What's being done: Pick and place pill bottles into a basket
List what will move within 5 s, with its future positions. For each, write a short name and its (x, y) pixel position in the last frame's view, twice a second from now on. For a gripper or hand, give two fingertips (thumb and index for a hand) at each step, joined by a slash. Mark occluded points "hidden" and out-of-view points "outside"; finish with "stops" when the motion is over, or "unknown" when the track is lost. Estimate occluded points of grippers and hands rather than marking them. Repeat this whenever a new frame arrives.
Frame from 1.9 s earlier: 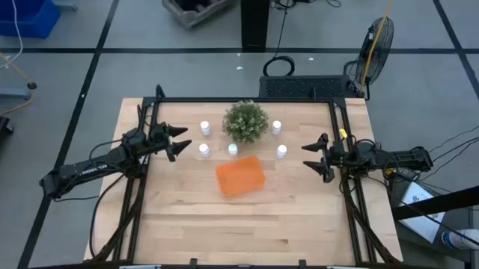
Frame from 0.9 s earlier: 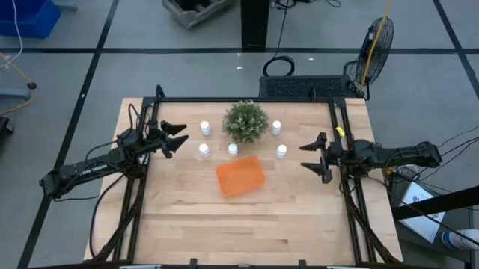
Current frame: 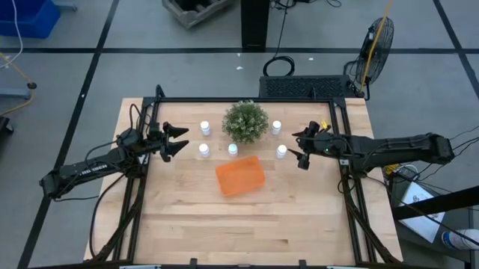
white pill bottle: (281, 152) (281, 152) (281, 152) (281, 152) (281, 152) (272, 156) (252, 167) (237, 176) hidden hidden hidden
robot's right gripper: (287, 149)/(291, 136) (284, 154)/(289, 142) (281, 153)/(285, 141) (278, 155)/(281, 144) (279, 153)/(280, 145) (269, 157)/(270, 150) (251, 168)/(250, 160) (236, 179)/(234, 171) (238, 181)/(236, 173) (248, 179)/(247, 172) (250, 180)/(249, 172)

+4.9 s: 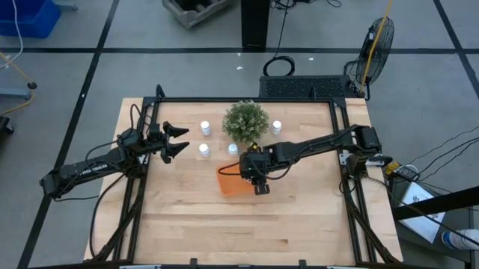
robot's right gripper: (250, 179)/(248, 172) (252, 181)/(251, 174) (253, 183)/(252, 175) (258, 173)/(257, 158) (278, 147)/(280, 137) (279, 128)/(280, 116) (276, 131)/(276, 119) (274, 129)/(274, 117) (276, 132)/(276, 120) (275, 130)/(275, 121) (280, 125)/(280, 118)

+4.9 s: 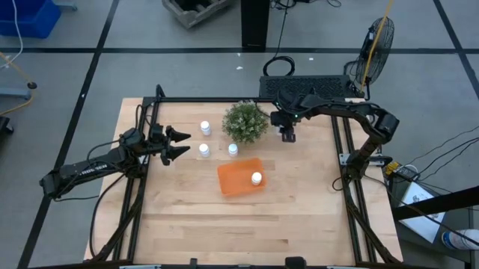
white pill bottle: (278, 129) (270, 96) (241, 90) (223, 123) (234, 149) (237, 160) (248, 170) (250, 169) stops
human hand: outside (303, 265)/(306, 255) (262, 263)/(266, 254) outside outside outside outside outside outside outside outside
robot's right gripper: (279, 130)/(279, 124) (272, 97)/(273, 90) (243, 92)/(243, 84) (223, 121)/(223, 113) (236, 149)/(234, 142) (239, 160)/(237, 153) (249, 171)/(247, 164) (251, 170)/(250, 163) stops

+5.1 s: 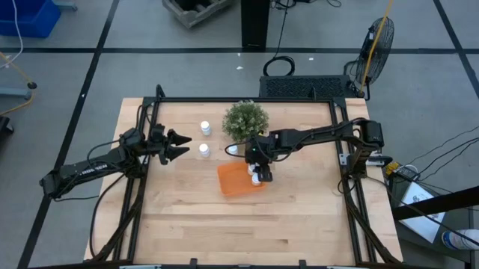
robot's left gripper: (192, 140)/(189, 149) (192, 140)/(189, 149) (192, 141)/(189, 150) (192, 140)/(190, 152) (194, 136)/(195, 151) (206, 127)/(209, 143) (219, 135)/(222, 150) (226, 137)/(229, 152) (227, 138)/(232, 151) (228, 139)/(236, 151) (229, 142)/(238, 153)
robot's right gripper: (253, 171)/(252, 163) (254, 172)/(253, 164) (255, 173)/(253, 164) (251, 166)/(249, 155) (261, 147)/(263, 135) (265, 148)/(267, 136) (268, 154)/(268, 142) stops

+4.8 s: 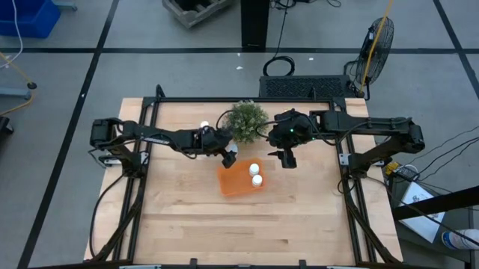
white pill bottle: (233, 150) (233, 149) (233, 149) (233, 150) (237, 163) (240, 174) (245, 182) (245, 186) stops
robot's left gripper: (228, 140)/(237, 152) (230, 141)/(239, 153) (231, 142)/(237, 149) (230, 139)/(235, 144) (234, 150)/(238, 157) (242, 167)/(245, 174) (246, 175)/(249, 183) (246, 181)/(249, 188) (246, 178)/(250, 190) (226, 155)/(230, 163) (201, 136)/(208, 146)

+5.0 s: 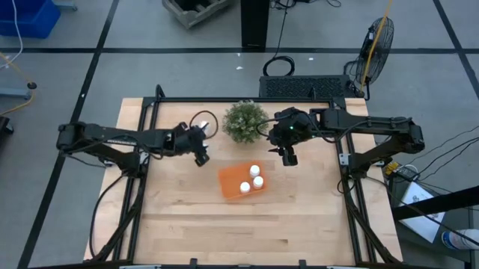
white pill bottle: (204, 150) (204, 150) (204, 150) (204, 150) (204, 150) (205, 149) (215, 147) (229, 169) (235, 174) (238, 175) (240, 174)
robot's left gripper: (201, 136)/(208, 146) (199, 137)/(206, 151) (202, 141)/(208, 153) (201, 143)/(208, 154) (204, 144)/(210, 154) (207, 146)/(210, 152) (218, 141)/(221, 148) (231, 162)/(234, 170) (238, 172)/(241, 179) (241, 163)/(244, 170) (243, 165)/(246, 172)

